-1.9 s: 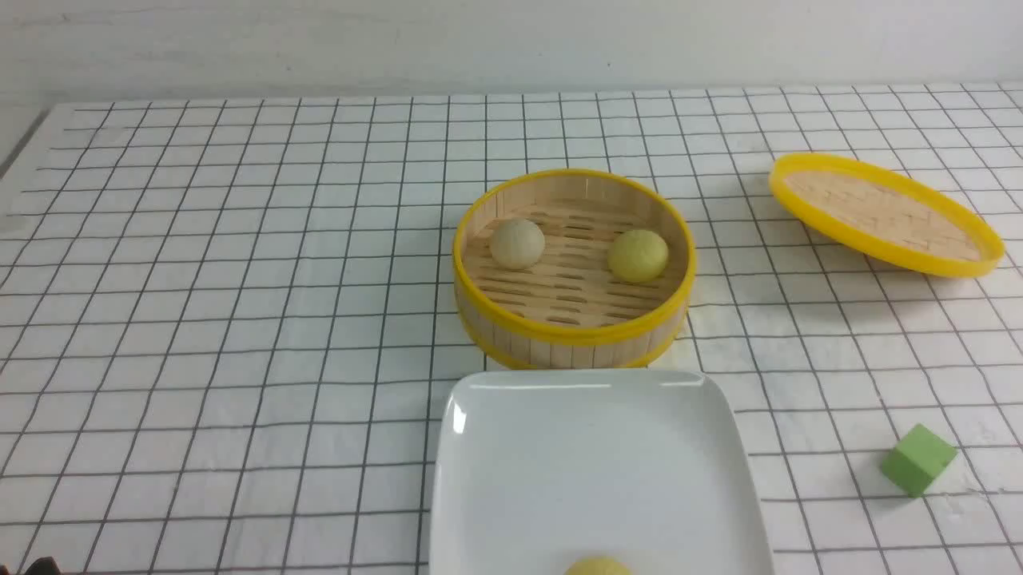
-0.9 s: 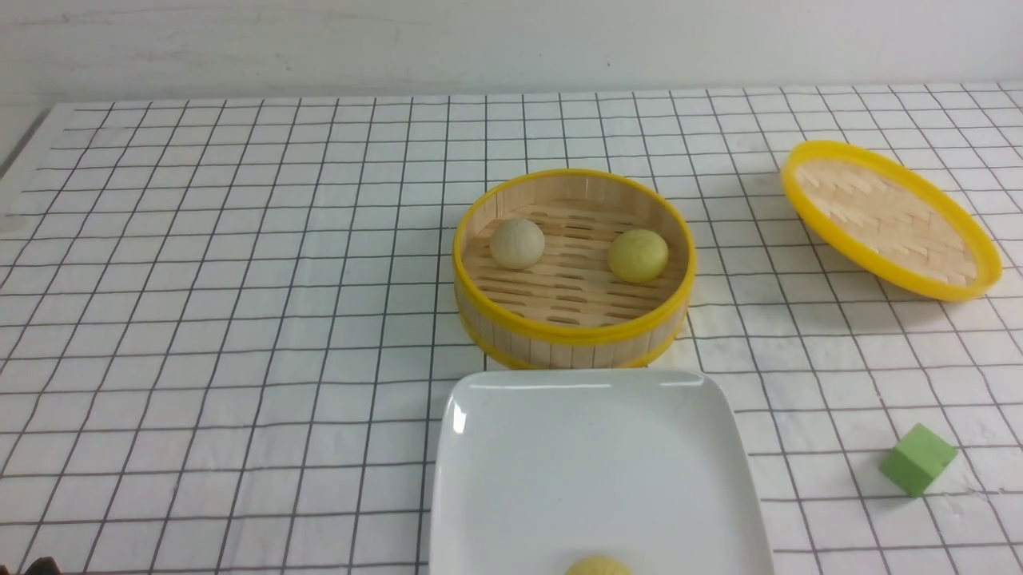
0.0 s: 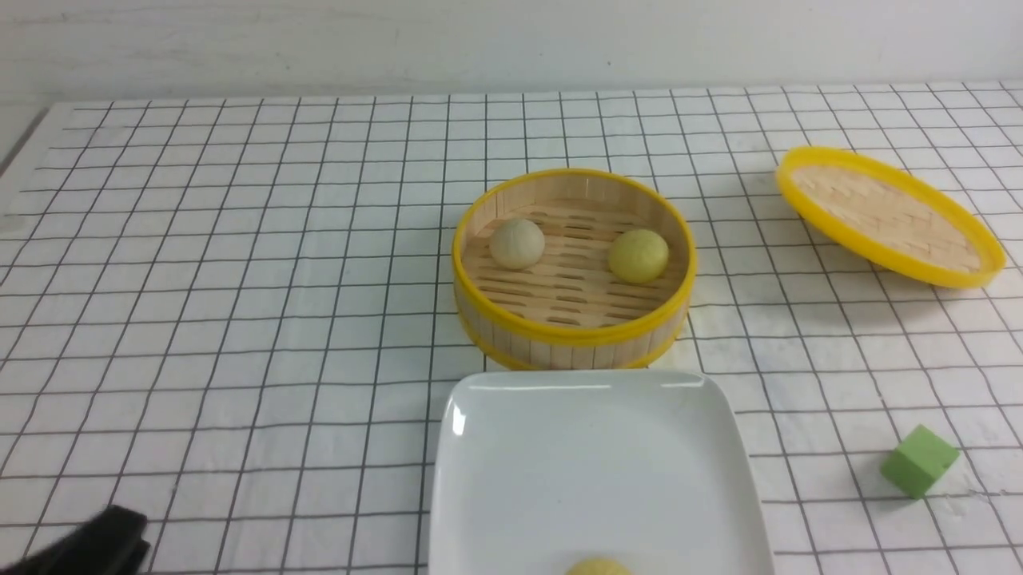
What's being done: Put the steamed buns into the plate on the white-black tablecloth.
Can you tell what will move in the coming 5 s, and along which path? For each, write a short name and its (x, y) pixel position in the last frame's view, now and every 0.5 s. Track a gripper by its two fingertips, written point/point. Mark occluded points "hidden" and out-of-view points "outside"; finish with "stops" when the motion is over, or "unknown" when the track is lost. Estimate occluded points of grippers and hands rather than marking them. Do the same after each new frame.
yellow steamed bun: (638, 256) (638, 256) (638, 256) (638, 256) (645, 221) (659, 432) (652, 488) stops
white steamed bun: (516, 243) (516, 243) (516, 243) (516, 243) (516, 243) (516, 243) (516, 243) (517, 243) (517, 243) (518, 243) (508, 160)
robot's left gripper: (137, 558)/(132, 532) outside outside outside (211, 559)/(219, 555) (209, 555)/(220, 550) (197, 491)/(213, 483) (291, 356)/(335, 340) (504, 239)/(546, 231) (489, 235)/(527, 230) (508, 157)/(511, 156)
robot's right gripper: outside outside (712, 300)/(732, 301) (613, 231)/(653, 216) (628, 222)/(631, 221) (652, 405)/(657, 403) (616, 474)/(670, 442) (942, 470)/(942, 470) (1000, 572)/(1001, 571) (997, 568)/(998, 566) (994, 566)/(996, 564)

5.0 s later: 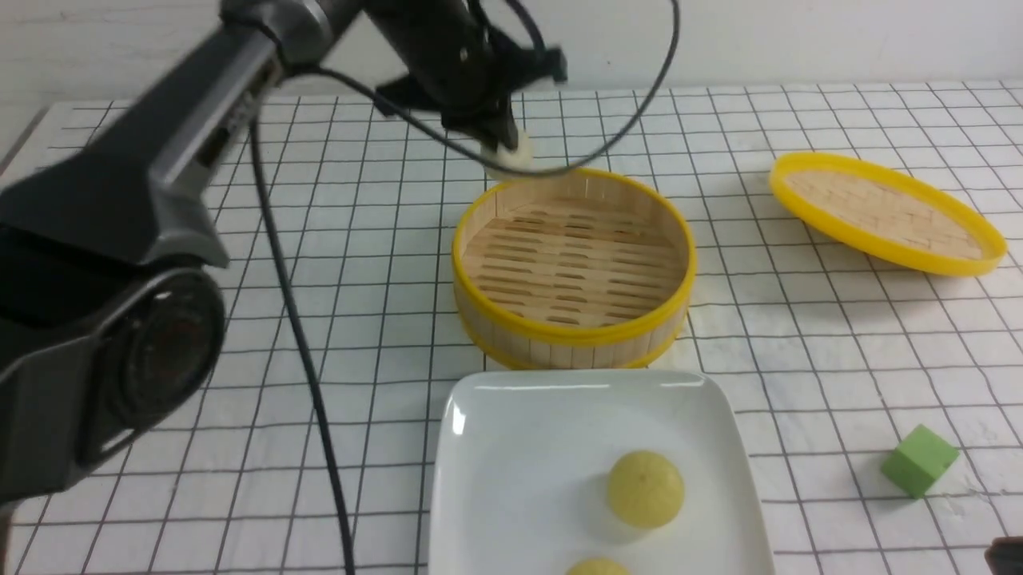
white steamed bun: (507, 153) (516, 265) (555, 473) (535, 480) stops
robot's left gripper: (509, 136)/(512, 135) (514, 263)/(519, 263) (543, 459)/(568, 463) (535, 438)/(592, 444) (552, 422)/(582, 425) (566, 424)/(566, 424) (571, 405)/(572, 405) (547, 369)/(547, 369) (270, 282)/(273, 282) (166, 503)/(169, 504) (216, 509)/(221, 511)
robot's right gripper: (994, 566)/(996, 564) (994, 568)/(997, 564) (994, 567)/(998, 562) outside outside outside outside outside outside outside outside

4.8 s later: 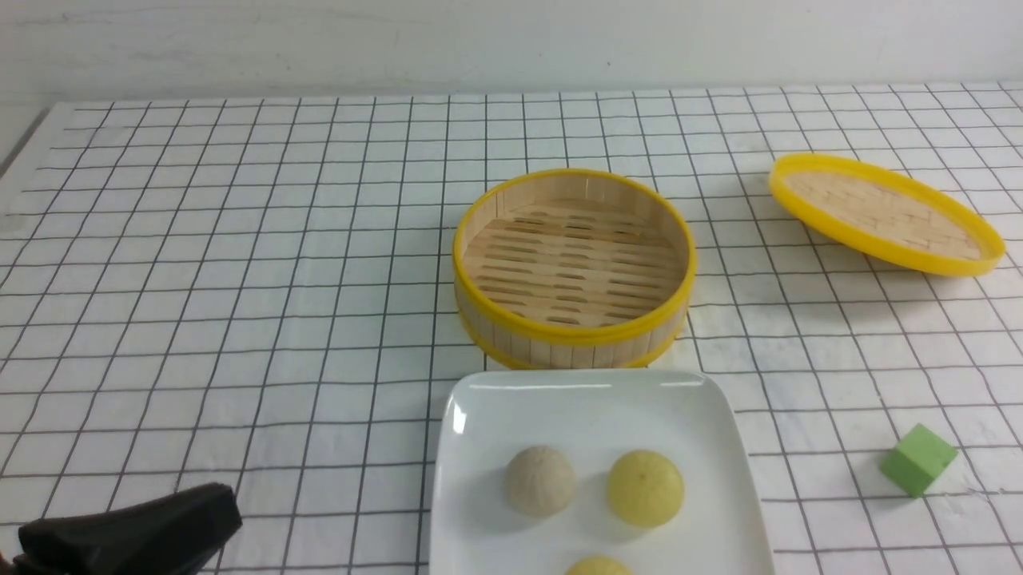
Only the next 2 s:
robot's left gripper: (220, 500)/(224, 502) (206, 512)/(212, 514) (45, 541)/(55, 541) outside outside

